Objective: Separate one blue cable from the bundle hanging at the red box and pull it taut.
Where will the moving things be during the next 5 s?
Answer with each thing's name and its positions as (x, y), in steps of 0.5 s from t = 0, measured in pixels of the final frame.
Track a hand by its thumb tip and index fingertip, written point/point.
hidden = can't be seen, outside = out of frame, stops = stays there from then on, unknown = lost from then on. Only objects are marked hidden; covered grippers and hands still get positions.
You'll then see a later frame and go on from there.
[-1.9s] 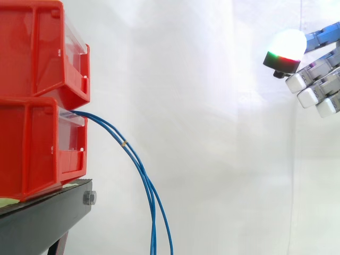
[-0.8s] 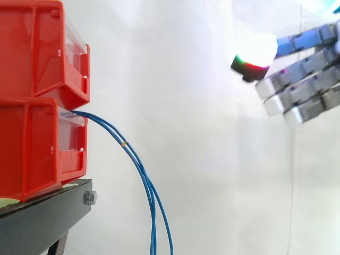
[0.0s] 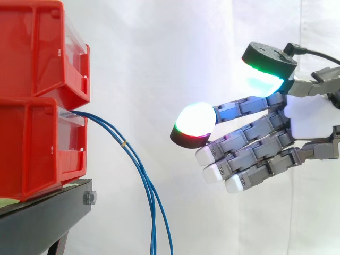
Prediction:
blue cable: (142, 165) (142, 165) (142, 165) (142, 165) (144, 164) (146, 164) (148, 163) (149, 162) (148, 162) (145, 163) (148, 162)
blue cable: (139, 167) (139, 167) (139, 167) (139, 167) (141, 166) (143, 165) (146, 163) (147, 163) (146, 164) (142, 165) (145, 163)
blue cable with yellow band: (138, 167) (138, 167) (138, 167) (138, 167) (139, 166) (142, 165) (144, 164) (146, 163) (145, 164) (141, 165) (144, 163)
five-fingered robot hand: (251, 87)/(192, 110) (242, 95)/(188, 120) (206, 118)/(153, 145) (170, 141)/(118, 170) (163, 145)/(115, 172) (162, 144)/(118, 168) (162, 142)/(122, 164) (160, 136)/(121, 158) (162, 139)/(124, 160) (163, 144)/(124, 166) (163, 135)/(121, 156)

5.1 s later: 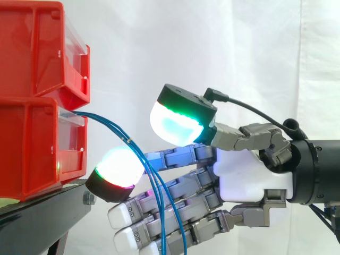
blue cable: (149, 162) (155, 160) (161, 158) (170, 154) (183, 149) (188, 147) (186, 147) (186, 147) (188, 147) (190, 146) (193, 145)
blue cable: (146, 163) (152, 161) (159, 159) (168, 155) (180, 150) (184, 147) (183, 147) (183, 147) (184, 147) (187, 146) (189, 144)
blue cable with yellow band: (144, 163) (151, 161) (157, 159) (166, 155) (177, 148) (182, 145) (180, 146) (180, 145) (182, 145) (184, 144) (187, 142)
five-fingered robot hand: (163, 133)/(120, 155) (161, 138)/(129, 154) (160, 144)/(137, 154) (163, 143)/(146, 150) (172, 135)/(155, 143) (169, 129)/(158, 140) (173, 137)/(158, 140) (167, 117)/(159, 141) (169, 128)/(161, 141) (168, 128)/(164, 140) (168, 125)/(167, 139)

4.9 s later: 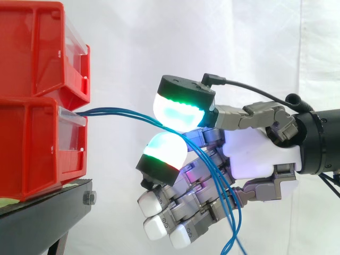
blue cable: (189, 143) (189, 145) (189, 142) (193, 143) (191, 142) (193, 143) (191, 143) (192, 144) (193, 147) (186, 148) (184, 147)
blue cable with yellow band: (188, 142) (186, 143) (186, 140) (190, 142) (189, 141) (189, 141) (188, 140) (187, 141) (185, 143) (179, 145) (171, 148)
five-fingered robot hand: (166, 123)/(167, 139) (175, 136)/(168, 140) (164, 111)/(167, 138) (167, 124)/(169, 137) (162, 107)/(169, 137) (165, 118)/(170, 137) (165, 115)/(170, 138) (163, 121)/(169, 139) (166, 128)/(167, 141) (172, 135)/(168, 144) (174, 137)/(168, 145)

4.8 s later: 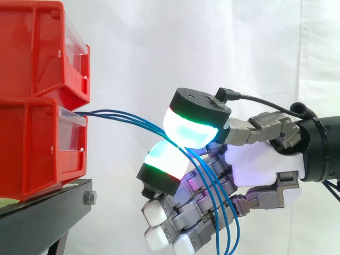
blue cable: (187, 149) (191, 148) (195, 147) (193, 147) (189, 146) (186, 146) (186, 146) (187, 146) (186, 145) stops
blue cable: (182, 148) (186, 146) (189, 144) (187, 144) (183, 143) (180, 143) (178, 145) (176, 146) (174, 147) stops
blue cable with yellow band: (176, 146) (164, 151) (153, 157) (150, 158) stops
five-fingered robot hand: (176, 139)/(168, 146) (170, 134)/(168, 144) (164, 129)/(167, 142) (163, 124)/(166, 142) (163, 119)/(164, 141) (164, 117)/(163, 141) (165, 124)/(163, 142) (167, 131)/(163, 143) (170, 130)/(162, 141) (165, 118)/(161, 140) (162, 117)/(161, 140)

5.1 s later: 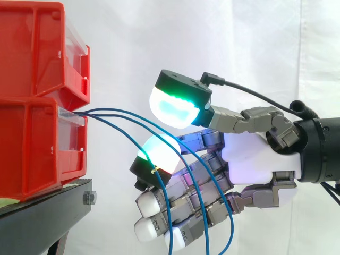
blue cable: (183, 144) (185, 146) (180, 147) (182, 147) (179, 148) (178, 150) (184, 152) (187, 152) (185, 145) (188, 145) (190, 145)
blue cable: (172, 147) (173, 149) (166, 152) (168, 151) (164, 153) (157, 156) (142, 161) (141, 163) (140, 163) (138, 163) (137, 163)
blue cable with yellow band: (148, 158) (149, 159) (149, 158) (149, 158) (148, 159) (146, 160) (141, 162) (139, 163) (138, 163) (136, 164) (134, 164)
five-fingered robot hand: (162, 117)/(161, 140) (169, 141)/(161, 141) (184, 138)/(159, 143) (164, 125)/(160, 143) (163, 124)/(160, 146) (162, 127)/(160, 149) (163, 139)/(162, 150) (164, 140)/(163, 150) (165, 132)/(161, 142) (167, 132)/(165, 143) (168, 132)/(169, 143)

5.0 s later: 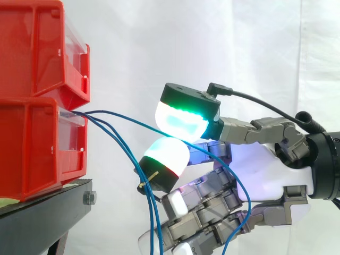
blue cable: (190, 145) (190, 143) (190, 143) (190, 142) (190, 142) (196, 143) (208, 120) (213, 103) stops
five-fingered robot hand: (168, 132)/(169, 143) (169, 131)/(169, 141) (169, 130)/(169, 141) (169, 130)/(169, 140) (168, 128)/(169, 140) (176, 132)/(178, 143) (203, 114)/(203, 125) (218, 101)/(217, 112) stops

